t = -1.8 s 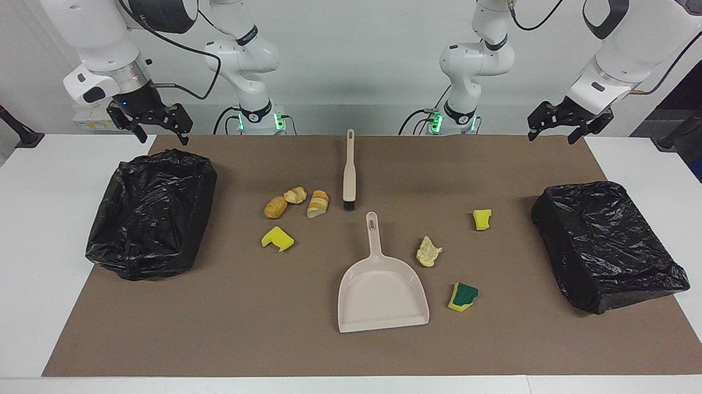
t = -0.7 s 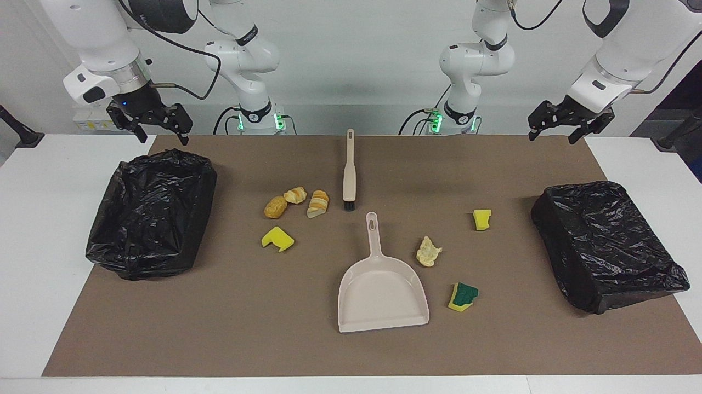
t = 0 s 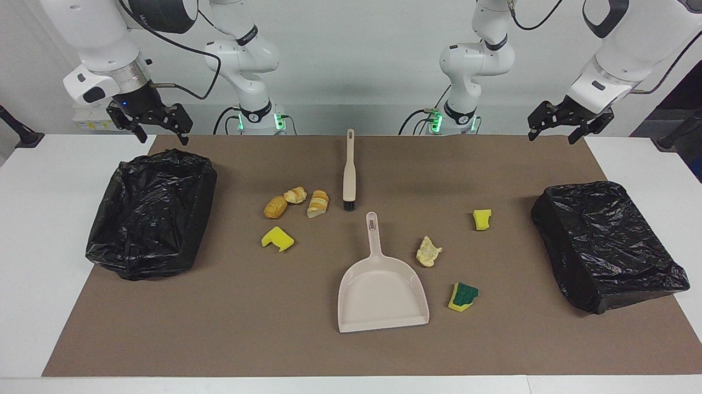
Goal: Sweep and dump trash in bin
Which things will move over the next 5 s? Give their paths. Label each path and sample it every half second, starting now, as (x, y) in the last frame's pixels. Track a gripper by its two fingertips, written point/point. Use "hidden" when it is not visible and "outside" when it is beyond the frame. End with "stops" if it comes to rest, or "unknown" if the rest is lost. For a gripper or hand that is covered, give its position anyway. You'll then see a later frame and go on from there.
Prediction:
beige hand brush: (350, 175) (350, 175) (350, 175) (350, 175) (350, 175) (350, 175) (350, 175) (350, 175) (349, 175) (347, 175) (391, 175)
robot's left gripper: (534, 138)/(571, 140) (532, 139)/(569, 142) (518, 150)/(554, 154) (457, 175)/(491, 178) (398, 167)/(428, 171) (354, 156)/(381, 160) (340, 147)/(366, 152) (336, 151)/(357, 155) (342, 154)/(352, 156) (354, 154)/(362, 155) (381, 155)/(388, 155)
robot's right gripper: (146, 140)/(184, 143) (146, 140)/(184, 143) (146, 140)/(184, 143) (146, 140)/(184, 143) (146, 140)/(184, 143) (146, 141)/(185, 143) (150, 139)/(189, 141) (182, 150)/(221, 149) (274, 182)/(311, 183) (339, 222)/(374, 221) (354, 236)/(386, 233)

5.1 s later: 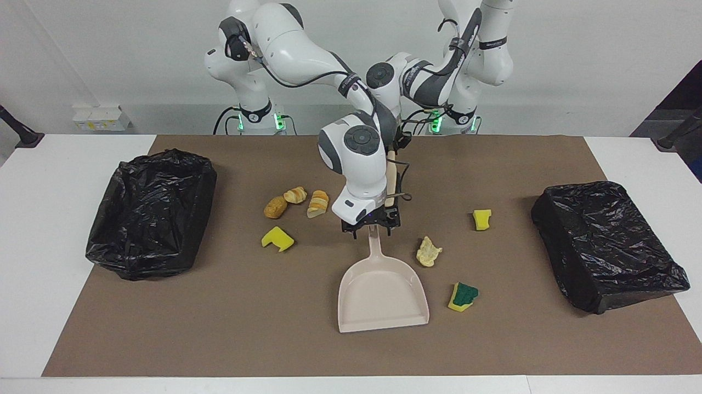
beige dustpan: (382, 287) (385, 288) (366, 286) (352, 261) (347, 243) (357, 244) stops
beige hand brush: (391, 175) (413, 179) (447, 185) (484, 202) (504, 214) (478, 212) (439, 220) (407, 224) (387, 222) (410, 225) (469, 246)
small yellow sponge piece: (482, 219) (482, 219) (482, 219) (482, 219) (480, 219) (463, 216) (423, 218) (396, 223) (377, 222) (378, 229) (382, 234)
pale bread chunk: (428, 253) (428, 253) (428, 253) (428, 253) (428, 253) (428, 253) (425, 253) (396, 254) (368, 253) (359, 253) (359, 253)
robot's left gripper: (388, 154)/(395, 154) (409, 154)/(417, 153) (437, 157)/(444, 156) (478, 172)/(486, 171) (492, 187)/(500, 186) (465, 187)/(472, 186) (426, 195)/(432, 195) (394, 199)/(401, 200) (367, 193)/(375, 194) (387, 192)/(394, 192) (452, 210)/(459, 208)
robot's right gripper: (356, 237)/(388, 234) (368, 243)/(379, 241) (344, 241)/(355, 238) (300, 222)/(307, 213) (305, 230)/(308, 221) (313, 234)/(315, 224) (316, 234)/(318, 224) stops

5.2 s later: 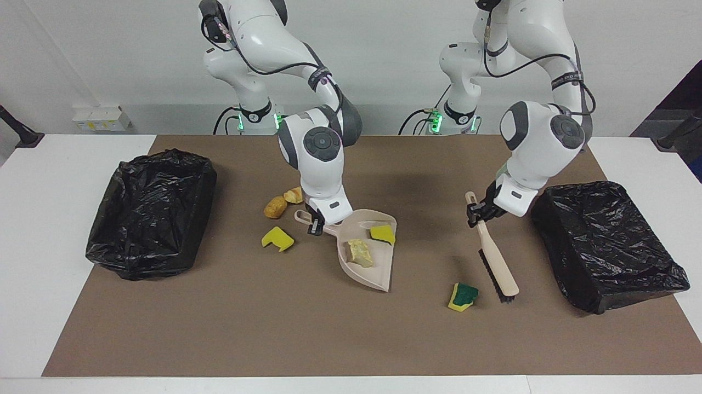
beige hand brush: (496, 258) (482, 281) (433, 267) (397, 244) (411, 247) (429, 247) (424, 239) (426, 235) (420, 232) (396, 229) (407, 229)
small yellow sponge piece: (382, 234) (382, 234) (381, 233) (378, 229) (375, 227) (378, 226) (383, 226) (371, 225) (372, 223) (374, 223) (368, 219)
green and yellow sponge: (463, 297) (454, 296) (414, 285) (374, 249) (386, 244) (397, 244) (407, 250) (402, 252) (384, 245) (353, 230) (353, 229)
robot's left gripper: (471, 224)/(478, 223) (471, 252)/(479, 251) (432, 234)/(441, 236) (395, 208)/(402, 210) (416, 216)/(424, 218) (422, 215)/(430, 215) (413, 208)/(420, 208) (411, 202)/(419, 202) (420, 213)/(427, 213) (389, 201)/(397, 201) (397, 204)/(404, 204)

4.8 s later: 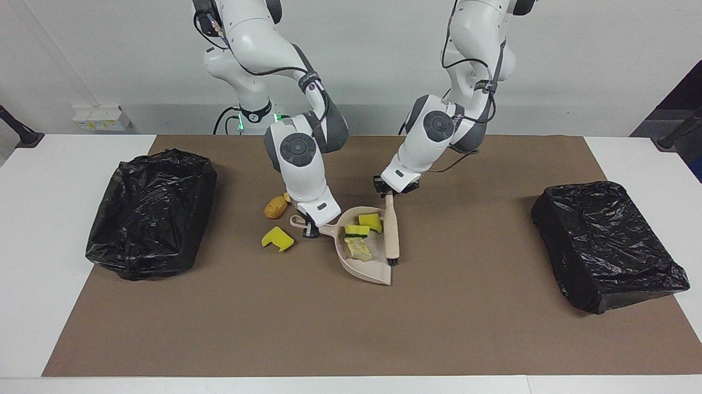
beige dustpan: (359, 243) (352, 240) (324, 228) (245, 202) (172, 192) (131, 189) (124, 184) (129, 164) (176, 170) (232, 216) (285, 247)
beige hand brush: (391, 225) (425, 233) (442, 230) (413, 210) (387, 186) (370, 171) stops
small yellow sponge piece: (371, 221) (366, 218) (340, 204) (265, 176) (197, 172) (168, 177) (180, 184) (184, 181) hidden (184, 181) (184, 181)
pale bread chunk: (358, 248) (348, 246) (319, 234) (238, 209) (172, 199) (148, 201) (170, 213) (181, 218) hidden (181, 218) (181, 218)
green and yellow sponge: (356, 232) (348, 227) (321, 213) (243, 186) (175, 178) (148, 182) (170, 193) (183, 196) hidden (183, 196) (183, 196)
robot's left gripper: (383, 197)/(390, 197) (417, 212)/(424, 211) (431, 201)/(439, 200) (398, 179)/(406, 178) (373, 152)/(380, 152) (358, 146)/(365, 146) (358, 145)/(365, 145) (359, 145)/(366, 145) (359, 146)/(372, 146) (368, 150)/(393, 149) (410, 173)/(437, 172)
robot's right gripper: (316, 235)/(318, 225) (312, 235)/(315, 226) (278, 212)/(282, 201) (188, 191)/(193, 180) (106, 179)/(111, 168) (50, 166)/(57, 156) (79, 167)/(85, 157) (54, 109)/(64, 101) (139, 122)/(152, 117) (203, 171)/(216, 168) (263, 194)/(275, 192)

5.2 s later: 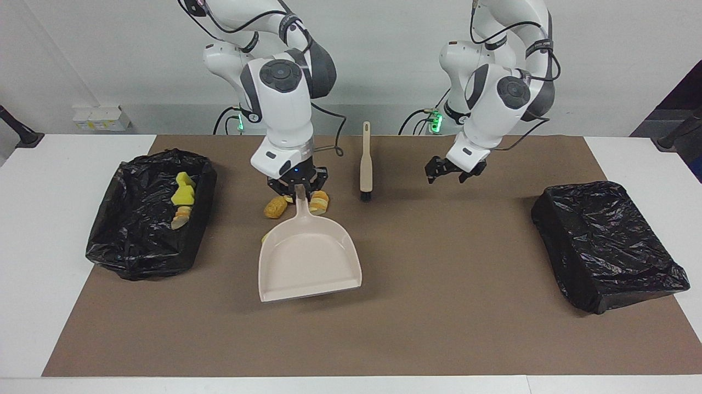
beige dustpan: (308, 254) (357, 265) (373, 271) stops
beige hand brush: (366, 167) hidden hidden hidden hidden (366, 167) (366, 167) (366, 167) (366, 167) (367, 167) (340, 161)
robot's left gripper: (432, 182)/(460, 181) (487, 180)/(519, 181) (517, 158)/(552, 160) (523, 157)/(559, 158) stops
robot's right gripper: (296, 202)/(308, 200) (350, 216)/(362, 215) (371, 222)/(382, 222) (363, 225)/(387, 223) (332, 204)/(366, 201) (338, 153)/(369, 150) (345, 135)/(372, 133) (352, 138)/(377, 135) (359, 139)/(373, 138) (362, 138)/(369, 138) (337, 122)/(345, 122)

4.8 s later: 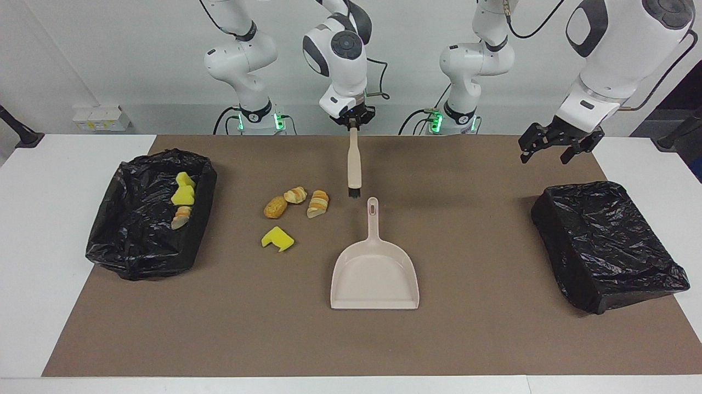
beige dustpan: (374, 271) (374, 271) (374, 271) (374, 271) (374, 271) (374, 271) (384, 275) (395, 279) (408, 277) (399, 261) (385, 236)
beige hand brush: (354, 161) (312, 160) (256, 186) (244, 220) (263, 224) (254, 210) (257, 198) (264, 188) (275, 184) (271, 173) (270, 178)
notched yellow sponge piece: (278, 239) (278, 239) (278, 239) (278, 239) (287, 237) (294, 235) stops
robot's left gripper: (526, 160)/(563, 160) (526, 160)/(563, 161) (525, 161)/(562, 161) (475, 189)/(510, 190) (390, 215)/(421, 215) (364, 212)/(394, 212) (364, 216)/(381, 216) (384, 222)/(394, 222) (415, 218)/(425, 220) (440, 218)/(449, 225) (441, 214)/(444, 224)
robot's right gripper: (349, 129)/(357, 128) (305, 123)/(313, 123) (246, 150)/(255, 149) (230, 184)/(239, 184) (248, 191)/(256, 189) (242, 176)/(251, 175) (243, 146)/(251, 146) (263, 154)/(271, 154) (281, 151)/(289, 152) (269, 134)/(277, 135) (262, 143)/(269, 143)

